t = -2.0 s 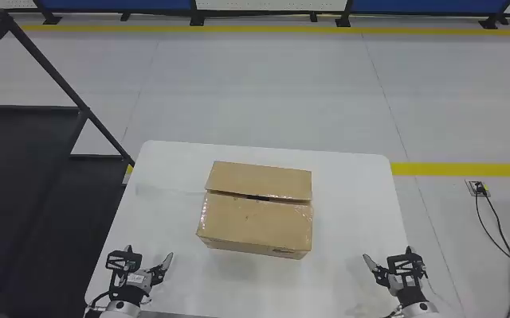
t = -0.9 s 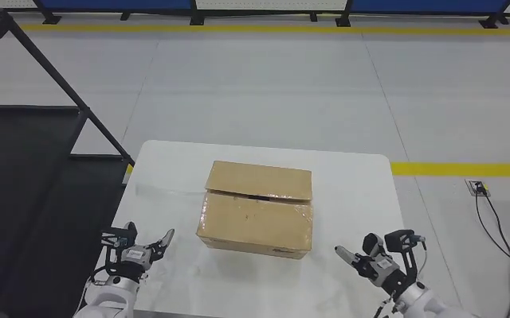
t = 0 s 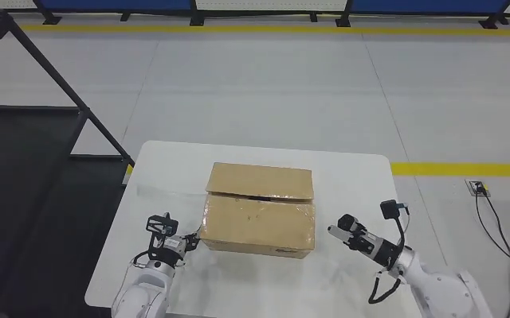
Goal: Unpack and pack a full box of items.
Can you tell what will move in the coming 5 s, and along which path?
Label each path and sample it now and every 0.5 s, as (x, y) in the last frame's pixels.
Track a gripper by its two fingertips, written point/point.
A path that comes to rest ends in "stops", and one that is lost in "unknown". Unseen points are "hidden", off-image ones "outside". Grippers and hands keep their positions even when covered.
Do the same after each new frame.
robot's left gripper: (164, 214)/(208, 225) (159, 217)/(203, 228) (143, 220)/(189, 226) (148, 215)/(193, 222) (168, 232)/(204, 263) (170, 232)/(207, 261) (170, 232)/(207, 261) (170, 232)/(207, 261) (170, 232)/(207, 261) (172, 235)/(208, 265) (177, 237)/(213, 268)
robot's right gripper: (329, 229)/(341, 220) (314, 220)/(321, 214) (318, 213)/(314, 209) (325, 268)/(311, 241) (324, 263)/(312, 247) (327, 231)/(313, 230) (302, 185)/(298, 209) (291, 156)/(293, 176) (289, 154)/(293, 173) (286, 112)/(292, 141) (279, 122)/(294, 151)

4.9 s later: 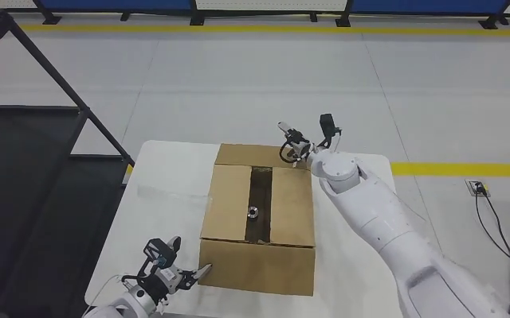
robot's left gripper: (176, 237)/(212, 267) (176, 236)/(212, 267) (125, 230)/(164, 251) (128, 229)/(166, 248) (139, 229)/(178, 251) (162, 220)/(204, 248) (165, 208)/(207, 225) (136, 215)/(176, 223) (130, 228)/(169, 231) (114, 224)/(155, 225) (101, 210)/(145, 224)
robot's right gripper: (279, 122)/(294, 151) (277, 117)/(289, 147) (255, 146)/(263, 174) (243, 160)/(256, 184) (241, 153)/(245, 182) (222, 143)/(224, 172) (200, 160)/(210, 187) (225, 148)/(228, 171) (267, 137)/(258, 161) (283, 138)/(270, 161) (298, 152)/(290, 166)

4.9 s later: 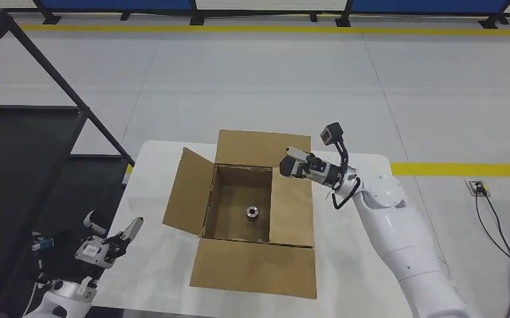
robot's left gripper: (99, 212)/(143, 220) (182, 208)/(223, 245) (208, 212)/(246, 253) (244, 211)/(272, 231) (271, 215)/(300, 227) (297, 200)/(333, 226) (322, 212)/(361, 243) (332, 208)/(371, 237) (292, 178)/(333, 211) (130, 191)/(145, 215) (92, 223)/(94, 240)
robot's right gripper: (289, 149)/(281, 165) (347, 179)/(331, 185) (346, 177)/(331, 183) (386, 210)/(363, 204) (419, 220)/(389, 213) (450, 214)/(410, 208) outside/(454, 217) (493, 215)/(441, 208) (473, 195)/(426, 188) (331, 175)/(339, 170) (247, 199)/(283, 182)

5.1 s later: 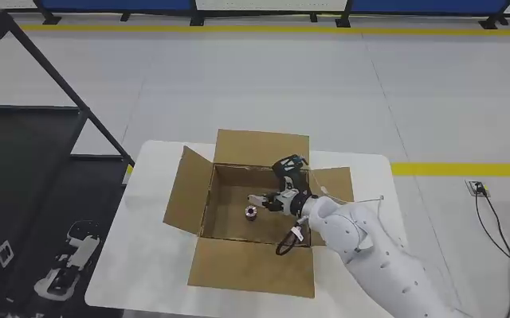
silver metal cylinder: (251, 213) (251, 213) hidden hidden (247, 207) (250, 200) (296, 210) (342, 220) (379, 227) stops
robot's left gripper: (92, 223)/(94, 240) (92, 223)/(94, 240) (92, 223)/(94, 240) (90, 217)/(93, 229) (99, 213)/(104, 224) (119, 207)/(129, 218) (130, 207)/(142, 217) (145, 205)/(159, 215) stops
robot's right gripper: (247, 199)/(283, 182) (239, 217)/(274, 190) (232, 220)/(264, 192) (248, 216)/(258, 208) (241, 207)/(247, 202) (240, 198)/(247, 193) (318, 174)/(328, 173) (385, 211)/(395, 213) (376, 224)/(385, 225) (367, 223)/(391, 228) (348, 211)/(400, 205)

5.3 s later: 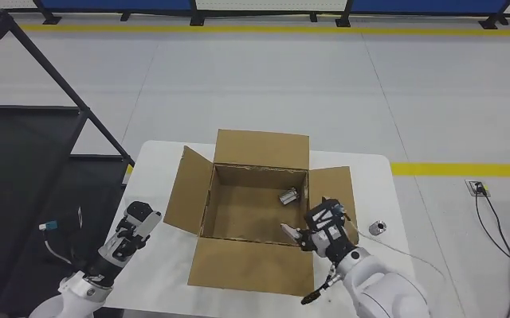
cardboard box: (257, 211) (257, 211) (257, 211) (257, 211) (257, 211) (252, 215) (249, 217) stops
silver metal cylinder: (288, 196) hidden hidden hidden hidden hidden hidden hidden hidden (252, 203) (250, 202)
robot's left gripper: (145, 205)/(159, 215) (138, 204)/(152, 211) (131, 204)/(143, 209) (134, 204)/(146, 210) (134, 205)/(147, 210) (136, 205)/(149, 209) (141, 201)/(155, 205) stops
robot's right gripper: (279, 227)/(326, 199) (248, 207)/(283, 179) (258, 209)/(292, 183) (263, 210)/(298, 187) (265, 212)/(299, 191) (255, 219)/(287, 194) (251, 220)/(281, 192) (249, 211)/(283, 189) (247, 222)/(278, 197) (237, 235)/(261, 204) (239, 217)/(269, 189)

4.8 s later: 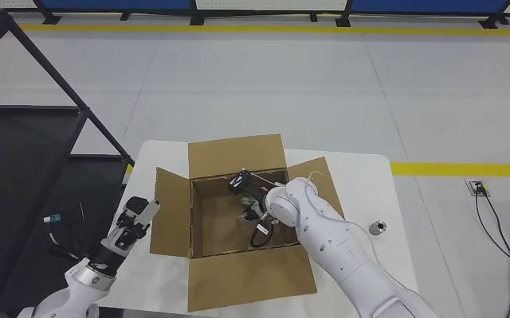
silver metal cylinder: (250, 202) (249, 203) (249, 207) (249, 202) (259, 196) (285, 194) (333, 200) (364, 219) (379, 240) (384, 250) (379, 244)
robot's left gripper: (143, 201)/(158, 204) (141, 201)/(156, 204) (141, 202)/(156, 204) (143, 200)/(158, 203) (151, 198)/(167, 202) (161, 200)/(178, 205) (172, 198)/(192, 205) (178, 195)/(199, 202) (181, 196)/(203, 204) stops
robot's right gripper: (237, 221)/(265, 192) (241, 215)/(270, 188) (250, 213)/(261, 203) (247, 203)/(257, 193) (265, 203)/(278, 192) (265, 200)/(279, 189) (323, 202)/(340, 190) (381, 240)/(394, 226) (390, 244)/(399, 230) (397, 255)/(399, 238) (389, 251)/(390, 235)

